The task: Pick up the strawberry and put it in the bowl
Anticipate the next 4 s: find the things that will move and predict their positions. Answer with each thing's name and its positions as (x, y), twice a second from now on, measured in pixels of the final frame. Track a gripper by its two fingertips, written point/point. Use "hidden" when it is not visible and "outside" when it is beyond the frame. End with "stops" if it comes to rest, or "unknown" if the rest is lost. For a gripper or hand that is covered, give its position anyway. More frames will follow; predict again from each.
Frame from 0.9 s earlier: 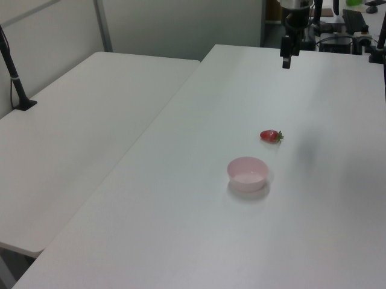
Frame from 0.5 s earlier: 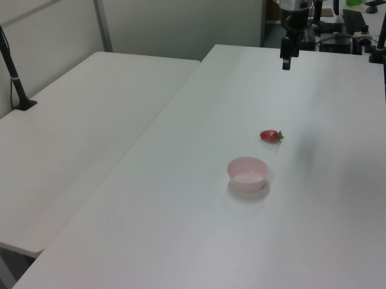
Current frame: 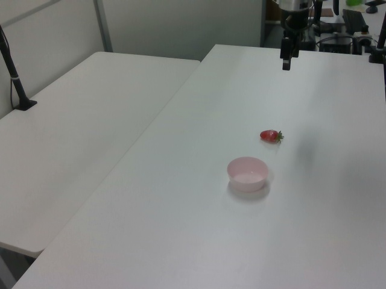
red strawberry: (271, 136) (271, 136) (271, 136) (271, 136) (272, 136) (263, 126) (256, 145) (250, 167) (249, 173)
gripper: (294, 58)/(286, 70) (290, 62)/(282, 74) (273, 103)/(268, 117) (271, 130)/(268, 143) (270, 136)/(269, 143) (260, 126)/(258, 133) (253, 145)/(251, 154) (253, 146)/(248, 163) (267, 83)/(256, 97)

